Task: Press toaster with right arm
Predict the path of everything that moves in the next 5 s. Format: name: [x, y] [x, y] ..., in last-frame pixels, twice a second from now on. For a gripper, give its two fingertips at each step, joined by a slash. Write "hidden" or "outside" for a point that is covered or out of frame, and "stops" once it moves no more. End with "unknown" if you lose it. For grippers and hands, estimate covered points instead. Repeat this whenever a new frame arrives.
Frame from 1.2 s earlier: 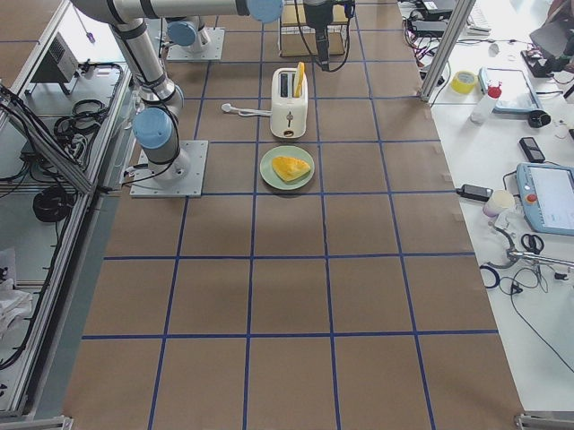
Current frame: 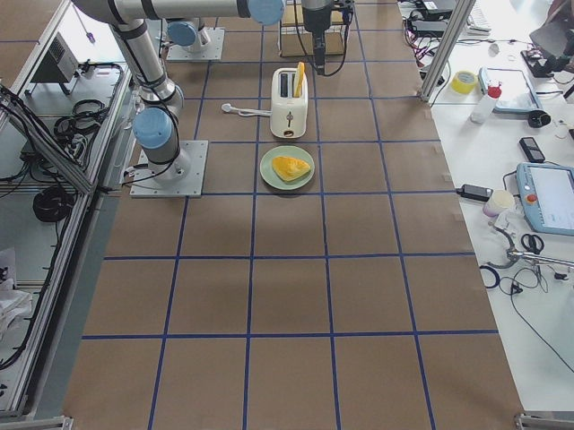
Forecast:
toaster lever: [290, 116] [290, 116] [290, 116] [290, 116] [290, 116] [290, 116] [290, 120] [290, 123] [289, 125] stops
black robot gripper: [320, 75]/[320, 73] [305, 88]/[305, 86] [295, 98]/[295, 97] [294, 106]/[294, 104] [292, 113]/[292, 111] [291, 119]/[291, 117] [291, 122]/[291, 120] [290, 125]/[290, 123] [289, 127]/[289, 125] stops

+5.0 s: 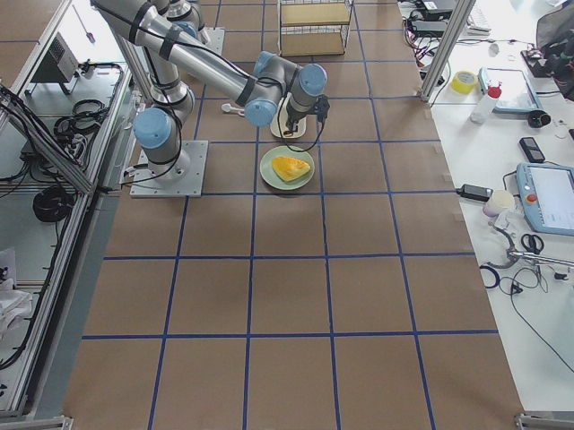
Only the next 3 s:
toaster lever: [289, 130] [289, 130] [289, 121] [290, 116] stops
black robot gripper: [288, 131]/[288, 129] [288, 132]/[288, 130] [294, 125]/[294, 123] [300, 109]/[300, 107] [305, 86]/[305, 84] [313, 72]/[313, 70] [319, 62]/[319, 60]

